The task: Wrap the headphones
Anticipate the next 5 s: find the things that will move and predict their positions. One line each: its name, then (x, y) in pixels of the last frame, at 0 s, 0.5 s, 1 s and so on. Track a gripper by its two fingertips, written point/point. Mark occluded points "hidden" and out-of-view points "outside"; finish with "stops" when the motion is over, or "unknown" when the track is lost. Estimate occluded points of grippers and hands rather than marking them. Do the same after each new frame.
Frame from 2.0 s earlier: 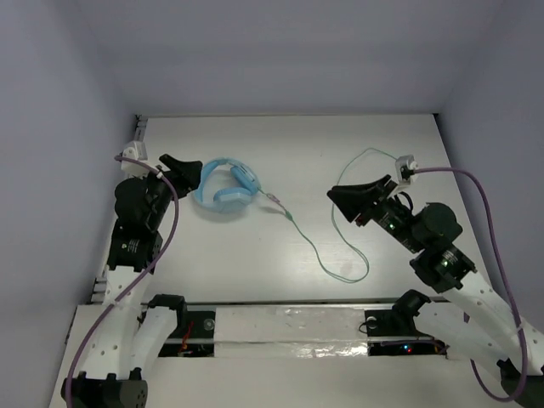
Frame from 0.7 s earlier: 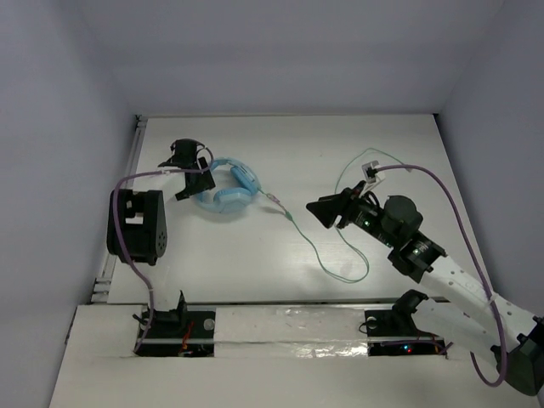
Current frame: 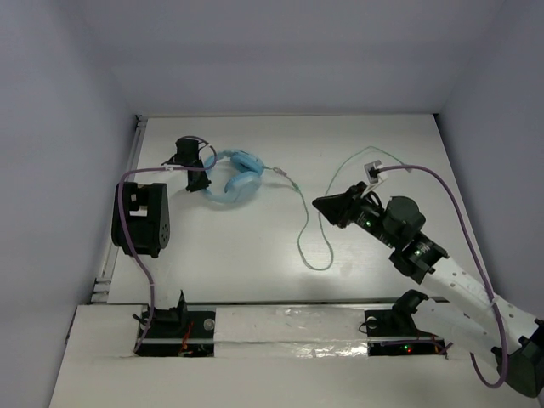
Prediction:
light blue headphones with green cable: (233, 176) (235, 140) (244, 138) (246, 101) (229, 76) (214, 57) (208, 52) (211, 59) (213, 66) (213, 65) (211, 59)
robot's left gripper: (202, 188)/(204, 188) (197, 147)/(200, 146) (207, 137)/(210, 137) (207, 101)/(210, 100) (192, 72)/(194, 71) (182, 68)/(183, 67) (176, 52)/(178, 51) (180, 60)/(182, 59) (182, 71)/(184, 70) (181, 68)/(182, 67) (178, 62)/(180, 61)
robot's right gripper: (312, 201)/(315, 200) (298, 204)/(316, 199) (287, 203)/(305, 196) (278, 204)/(293, 199) (283, 209)/(298, 203) (280, 195)/(294, 184) (293, 206)/(311, 196) (276, 192)/(292, 181) (272, 182)/(289, 168) (277, 178)/(281, 175) (291, 174)/(305, 165)

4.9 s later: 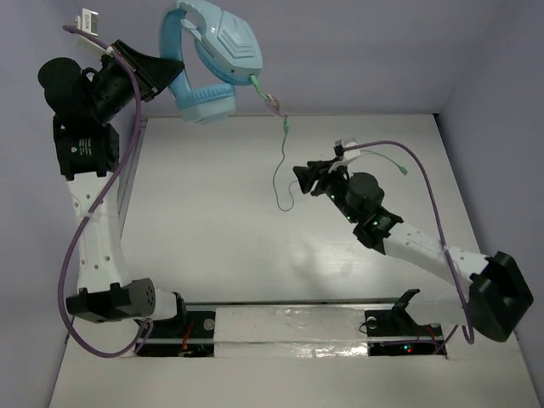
light blue headphones with green cable: (211, 59) (210, 57) (209, 56) (197, 74) (211, 110) (244, 150) (278, 190) (287, 197) (290, 194) (284, 182) (276, 170)
robot's left gripper: (178, 62)/(180, 61) (178, 63)/(180, 62) (179, 62)/(181, 61) (178, 105)/(178, 103) (188, 141)/(190, 139) (226, 186)/(229, 185) (244, 182)/(247, 182) (252, 187)/(255, 187) (260, 184)/(263, 185) (251, 168)/(253, 168) (247, 163)/(249, 163)
robot's right gripper: (293, 167)/(305, 163) (285, 213)/(296, 198) (269, 214)/(275, 206) (237, 227)/(237, 227) (251, 269)/(251, 269) (260, 199)/(260, 199) (285, 166)/(285, 166) (316, 159)/(316, 159) (325, 162)/(330, 159) (328, 168)/(334, 166) (310, 175)/(320, 172)

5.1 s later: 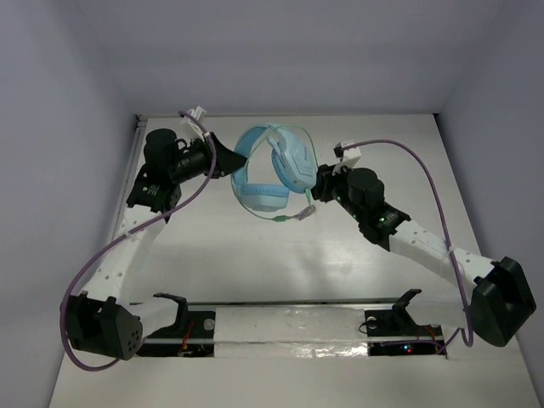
light blue headphones with green cable: (275, 167) (269, 150) (265, 134) (264, 129) (264, 125) (264, 124) (264, 123) (264, 124) (264, 124) (262, 119) (240, 82)
robot's left gripper: (245, 159)/(247, 159) (242, 143)/(243, 143) (239, 130)/(240, 130) (236, 123)/(237, 123) (236, 122)/(237, 121) (236, 122)/(237, 121) (235, 120)/(237, 119) (235, 121)/(237, 120) (235, 121)/(237, 121) (233, 118)/(234, 117) (211, 96)/(213, 93)
robot's right gripper: (307, 176)/(317, 173) (291, 187)/(301, 183) (283, 196)/(284, 195) (290, 191)/(295, 190) (285, 199)/(299, 194) (291, 192)/(297, 190) (289, 197)/(302, 192) (288, 191)/(301, 186) (285, 185)/(297, 181) (284, 191)/(284, 191) (255, 240)/(255, 240)

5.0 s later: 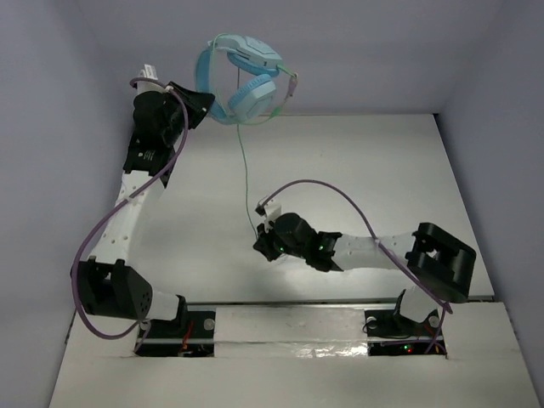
light blue headphones with green cable: (239, 80) (228, 95) (255, 138) (262, 161) (269, 170) (274, 185) (275, 189) (279, 188) (279, 179) (277, 174) (276, 158)
robot's left gripper: (210, 97)/(211, 95) (187, 108)/(190, 107) (222, 140)/(225, 140) (223, 162)/(227, 161) (228, 163)/(231, 163) (238, 171)/(241, 172) (239, 175)/(243, 176) (246, 172)/(249, 172) (244, 166)/(247, 166) (241, 168)/(244, 167) (239, 159)/(242, 157)
robot's right gripper: (255, 243)/(255, 243) (264, 260)/(264, 260) (265, 228)/(265, 228) (304, 180)/(304, 180) (328, 160)/(328, 160) (329, 141)/(329, 141) (314, 128)/(314, 128) (309, 155)/(309, 155) (294, 165)/(294, 165) (279, 188)/(281, 188) (274, 203)/(275, 203)

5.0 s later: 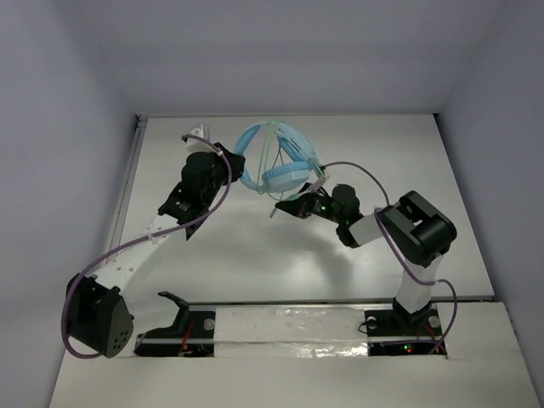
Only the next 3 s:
light blue headphones with green cable: (276, 157) (276, 168) (278, 175) stops
robot's left gripper: (238, 158)/(241, 157) (237, 172)/(239, 170) (242, 186)/(244, 184) (242, 170)/(259, 163) (226, 161)/(254, 149) (188, 157)/(217, 147) (168, 179)/(199, 170)
robot's right gripper: (275, 205)/(275, 205) (284, 213)/(284, 213) (287, 214)/(291, 216) (315, 196)/(331, 198) (343, 181)/(366, 182) (410, 182)/(429, 178) (407, 187)/(429, 187)

